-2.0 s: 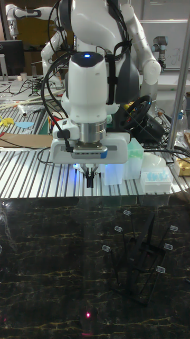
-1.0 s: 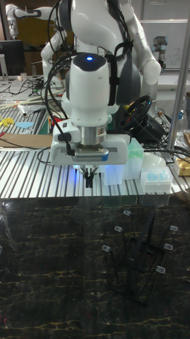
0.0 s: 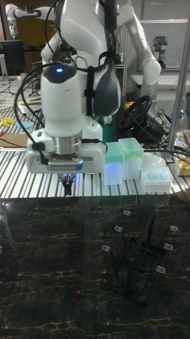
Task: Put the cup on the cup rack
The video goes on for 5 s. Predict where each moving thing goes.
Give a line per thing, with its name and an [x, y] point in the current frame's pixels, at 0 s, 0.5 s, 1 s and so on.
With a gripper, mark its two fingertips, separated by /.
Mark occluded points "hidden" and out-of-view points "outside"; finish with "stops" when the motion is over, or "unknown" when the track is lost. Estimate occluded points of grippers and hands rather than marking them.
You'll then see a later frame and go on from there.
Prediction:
robot gripper: [66, 195]/[70, 195] [58, 201]/[62, 202] [56, 204]/[59, 204] [53, 206]/[57, 207] [51, 209]/[55, 209] [51, 208]/[55, 209] [50, 209]/[54, 210] [48, 210]/[51, 211] [39, 214]/[42, 216] [32, 218]/[35, 219] [26, 224]/[29, 225]

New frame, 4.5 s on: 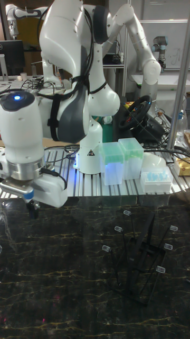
robot gripper: [32, 218]/[35, 219] [26, 224]/[29, 225] [20, 230]/[23, 232] [16, 233]/[20, 235] [14, 234]/[17, 236] [8, 236]/[11, 238] [2, 239]/[5, 241] [0, 239]/[3, 241] [0, 239]/[3, 241] [0, 238]/[3, 240] outside

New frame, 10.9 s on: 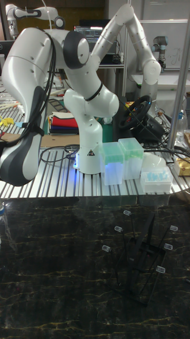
clear plastic cup: [0, 250] [0, 251] [1, 249] [3, 238] [8, 229] [11, 226] [10, 225] [11, 226] [19, 224] [36, 219] [51, 214]
robot gripper: outside outside outside [5, 218]/[10, 221] [10, 214]/[16, 216] [14, 210]/[20, 212] [13, 209]/[19, 212] [13, 209]/[19, 211] [21, 206]/[28, 208] [38, 202]/[45, 203] [51, 198]/[59, 199]

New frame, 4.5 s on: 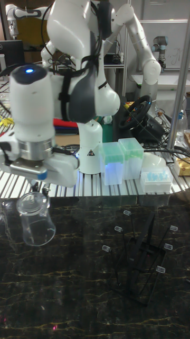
clear plastic cup: [36, 219] [51, 214] [67, 209] [74, 209] [84, 210] [96, 211] [102, 212] [106, 214] [109, 216] [115, 221] [119, 224]
robot gripper: [38, 202]/[45, 203] [51, 198]/[59, 199] [67, 193]/[74, 195] [70, 193]/[78, 194] [80, 194]/[87, 194] [91, 195]/[98, 195] [98, 197]/[105, 197] [101, 198]/[109, 198] [104, 201]/[112, 201] [110, 205]/[118, 205] [114, 208]/[121, 208]

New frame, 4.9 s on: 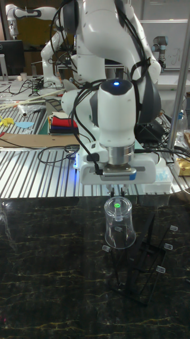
clear plastic cup: [119, 223] [117, 228] [116, 232] [117, 235] [117, 239] [117, 241] [117, 241] stops
robot gripper: [114, 207]/[122, 207] [112, 213]/[119, 212] [111, 217]/[119, 217] [112, 220]/[119, 220] [113, 224]/[120, 223] [113, 225]/[120, 225] [113, 226]/[120, 226] stops

